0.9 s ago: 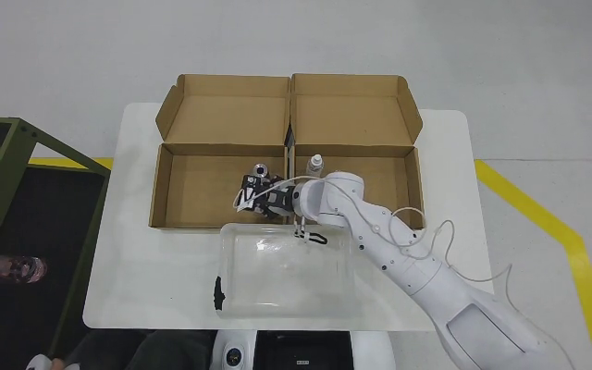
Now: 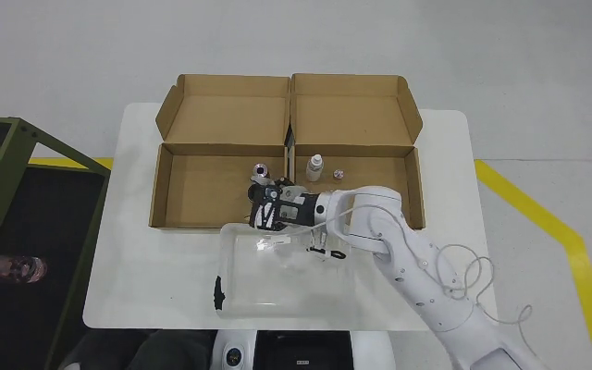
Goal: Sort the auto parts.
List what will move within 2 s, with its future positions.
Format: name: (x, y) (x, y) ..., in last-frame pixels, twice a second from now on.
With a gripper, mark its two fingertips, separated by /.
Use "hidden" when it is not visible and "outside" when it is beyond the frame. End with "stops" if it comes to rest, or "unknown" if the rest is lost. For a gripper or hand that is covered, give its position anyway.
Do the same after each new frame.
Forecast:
robot's right gripper: (247, 222)/(256, 179) (283, 233)/(294, 191) (339, 234)/(359, 194) (407, 225)/(442, 198) (427, 227)/(484, 193)

